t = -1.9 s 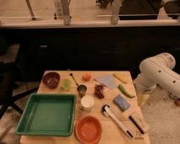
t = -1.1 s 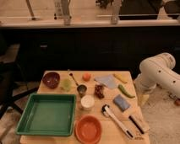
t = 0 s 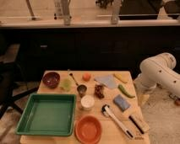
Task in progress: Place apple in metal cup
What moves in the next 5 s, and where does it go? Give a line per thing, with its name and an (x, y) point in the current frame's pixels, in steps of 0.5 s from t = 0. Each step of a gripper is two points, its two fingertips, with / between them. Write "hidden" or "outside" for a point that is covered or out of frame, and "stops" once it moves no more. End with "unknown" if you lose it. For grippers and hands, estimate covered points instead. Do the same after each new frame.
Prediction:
robot's right gripper: (139, 105)/(133, 85) (138, 103)/(124, 85) (136, 100)/(117, 86) (135, 100)/(116, 86) (127, 94)/(106, 87) (118, 87)/(98, 84) (110, 82)/(90, 80) (105, 79)/(86, 78) (103, 78)/(84, 77) (103, 77)/(85, 76) (102, 76)/(84, 75)

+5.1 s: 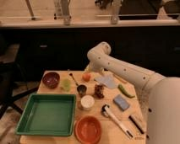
red apple: (87, 77) (87, 77) (87, 77) (87, 77) (87, 77) (87, 77) (85, 77) (86, 75) (86, 73) (85, 74) (83, 77)
robot's right gripper: (101, 76)/(84, 75) (97, 73)/(80, 73) (95, 73)/(79, 73) (94, 76)/(78, 76) (92, 76)/(77, 76) (91, 77)/(76, 77) (87, 78)/(80, 78) (85, 76)/(84, 76) (86, 73)/(85, 73) (84, 74)/(83, 74) (81, 76)/(80, 77)

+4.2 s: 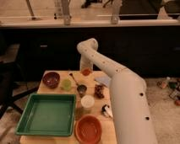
red apple: (86, 72) (84, 75) (82, 78) (80, 81) (80, 83) (81, 85) (81, 86) (81, 86) (81, 86) (81, 87) (82, 88)
robot's right gripper: (85, 74)/(84, 74) (83, 75)/(82, 75) (80, 79)/(79, 79) (80, 83)/(78, 83) (79, 86)/(78, 87) (80, 88)/(78, 88) (80, 88)/(78, 88) (81, 88)/(78, 88) (85, 87)/(73, 89) (88, 87)/(70, 89) (88, 87)/(70, 89)

